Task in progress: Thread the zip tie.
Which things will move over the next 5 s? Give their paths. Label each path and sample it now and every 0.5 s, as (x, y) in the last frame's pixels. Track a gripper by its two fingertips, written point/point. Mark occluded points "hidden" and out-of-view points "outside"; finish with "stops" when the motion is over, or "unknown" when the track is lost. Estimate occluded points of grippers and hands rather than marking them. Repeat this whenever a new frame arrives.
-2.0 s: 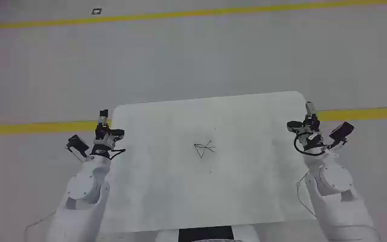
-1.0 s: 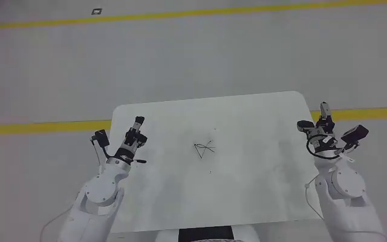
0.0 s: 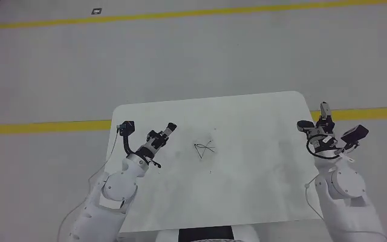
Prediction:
robot's left gripper: (157, 135)/(174, 125) (157, 135)/(174, 125) (174, 126)/(202, 129) (173, 122)/(202, 128) (179, 112)/(206, 132) (179, 112)/(206, 132) (183, 115)/(206, 141) (181, 116)/(202, 143) (191, 124)/(202, 155) (195, 128)/(204, 159) (198, 126)/(206, 157)

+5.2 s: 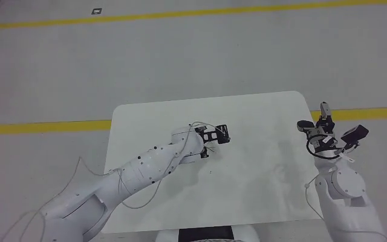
robot's left gripper: (199, 126)/(206, 157) (203, 130)/(206, 150) (205, 135)/(206, 150) (206, 139)/(207, 149) (203, 140)/(204, 149) (204, 143)/(205, 152) (205, 147)/(205, 147) (208, 146)/(208, 147) (205, 138)/(206, 157) (204, 140)/(205, 156) (206, 143)/(207, 155)

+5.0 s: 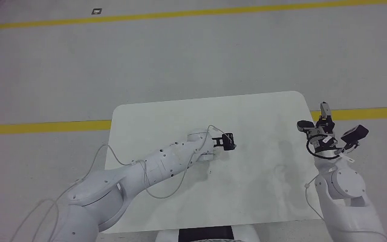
robot's left gripper: (206, 143)/(207, 155) (206, 149)/(206, 149) (209, 148)/(209, 148) (208, 147)/(208, 149) (206, 143)/(208, 153) (206, 147)/(207, 153) (207, 149)/(207, 149) (207, 146)/(207, 146) (207, 144)/(207, 144) (205, 144)/(205, 144) (201, 147)/(201, 147)

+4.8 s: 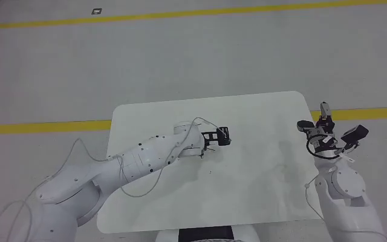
black zip tie: (204, 147) (204, 147) (204, 147) (204, 147) (203, 146) (200, 142) (194, 136) (192, 130) (190, 125) (192, 125) (188, 116)
robot's left gripper: (203, 145)/(203, 145) (201, 147)/(201, 147) (205, 150)/(205, 150) (205, 150)/(205, 150) (205, 150)/(205, 150) (205, 139)/(205, 139) (199, 134)/(199, 134) (189, 127)/(190, 128) (191, 125)/(192, 125) (193, 126)/(193, 127) (190, 118)/(190, 118)

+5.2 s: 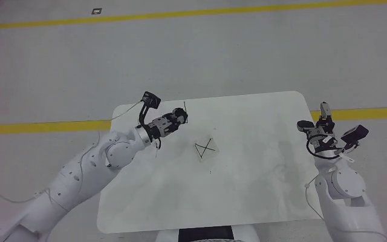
black zip tie: (186, 112) (184, 103) (179, 99) (176, 97) stops
robot's left gripper: (187, 114)/(187, 114) (186, 105)/(186, 105) (181, 99)/(181, 99) (175, 96)/(175, 96) stops
robot's right gripper: (326, 102)/(302, 122) (326, 102)/(302, 122) (326, 102)/(302, 122) (326, 102)/(302, 122) (301, 98)/(287, 118) (260, 104)/(261, 121) (248, 104)/(254, 118) (213, 113)/(225, 124) (210, 113)/(217, 123) (193, 104)/(192, 118) (193, 103)/(193, 118)

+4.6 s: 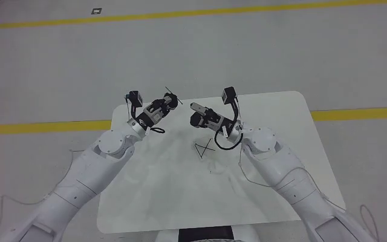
black zip tie: (174, 96) (174, 96) (174, 96) (174, 96) (174, 96) (174, 96) (174, 96) (174, 96) (174, 96) (177, 98) (181, 101)
robot's left gripper: (175, 96)/(175, 96) (175, 96)/(175, 96) (175, 96)/(175, 96) (175, 96)/(175, 96) (175, 96)/(175, 96) (175, 96)/(175, 96) (175, 96)/(175, 96) (175, 96)/(175, 96) (175, 96)/(175, 96) (175, 96)/(175, 96) (171, 108)/(166, 92)
robot's right gripper: (193, 104)/(192, 118) (194, 100)/(193, 114) (194, 86)/(189, 104) (188, 88)/(183, 107) (188, 92)/(184, 110) (183, 96)/(182, 104) (182, 96)/(181, 102) (181, 99)/(181, 102) (181, 101)/(181, 102) (182, 101)/(182, 102) (189, 103)/(189, 104)

